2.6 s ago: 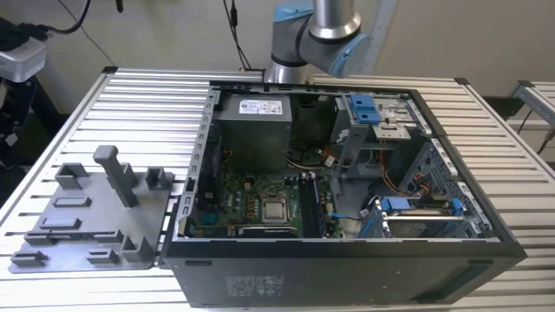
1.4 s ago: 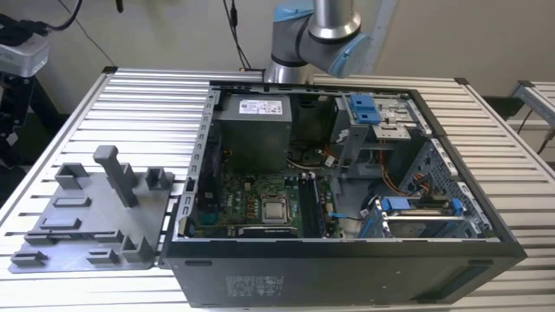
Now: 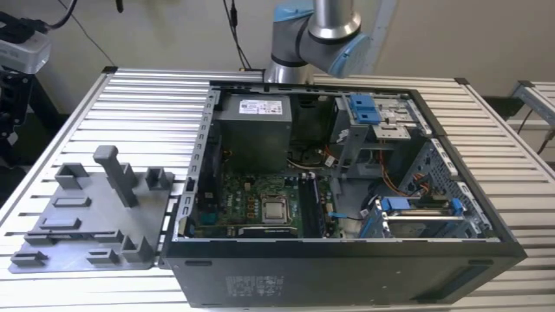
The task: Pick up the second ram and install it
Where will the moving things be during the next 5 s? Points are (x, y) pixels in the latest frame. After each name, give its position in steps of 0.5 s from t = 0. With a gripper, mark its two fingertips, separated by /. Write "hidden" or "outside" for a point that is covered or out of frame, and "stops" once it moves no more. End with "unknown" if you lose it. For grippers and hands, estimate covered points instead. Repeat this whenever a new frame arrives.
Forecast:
gripper: (9, 169)/(8, 169) (13, 166)/(4, 172) (20, 160)/outside (21, 159)/outside (21, 159)/outside (21, 160)/outside (23, 162)/outside (25, 165)/(3, 184) stops

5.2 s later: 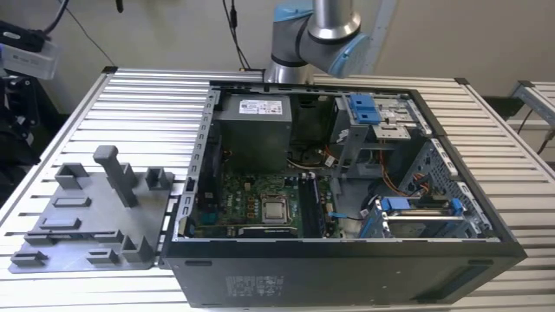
gripper: (27, 167)/(6, 187) (29, 169)/(8, 189) (30, 171)/(10, 191) (32, 173)/(12, 192) (33, 175)/(14, 194) (35, 177)/(16, 197) (38, 180)/(19, 199) (40, 182)/(21, 201) (42, 184)/(23, 203) (44, 186)/(26, 206) (46, 190)/(29, 209)

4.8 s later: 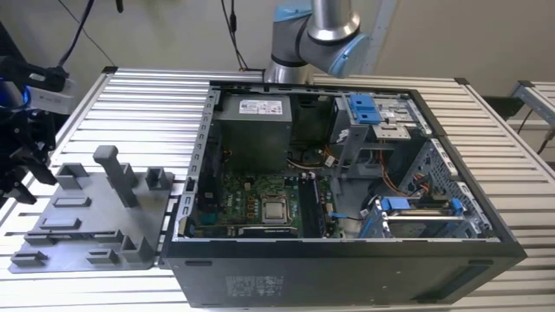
gripper: (45, 188)/(28, 208) (48, 191)/(30, 210) (49, 193)/(32, 212) (51, 194)/(34, 213) (52, 196)/(35, 215) (53, 198)/(37, 217) (55, 199)/(39, 218) (56, 201)/(40, 220) (57, 202)/(42, 221) (58, 203)/(43, 222) (61, 207)/(46, 225)

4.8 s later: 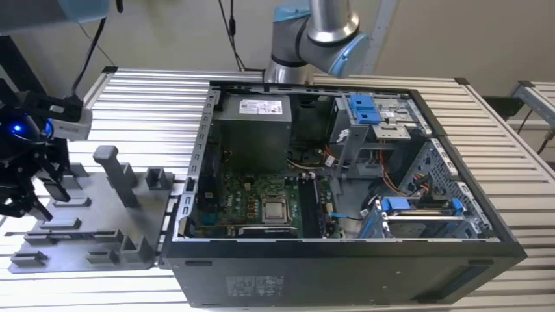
gripper: (60, 205)/(45, 224) (63, 209)/(48, 227) (64, 210)/(49, 229) (64, 210)/(50, 229) (65, 211)/(50, 229) (65, 211)/(51, 230) (67, 214)/(53, 232) (68, 215)/(54, 234) (68, 216)/(55, 235) stops

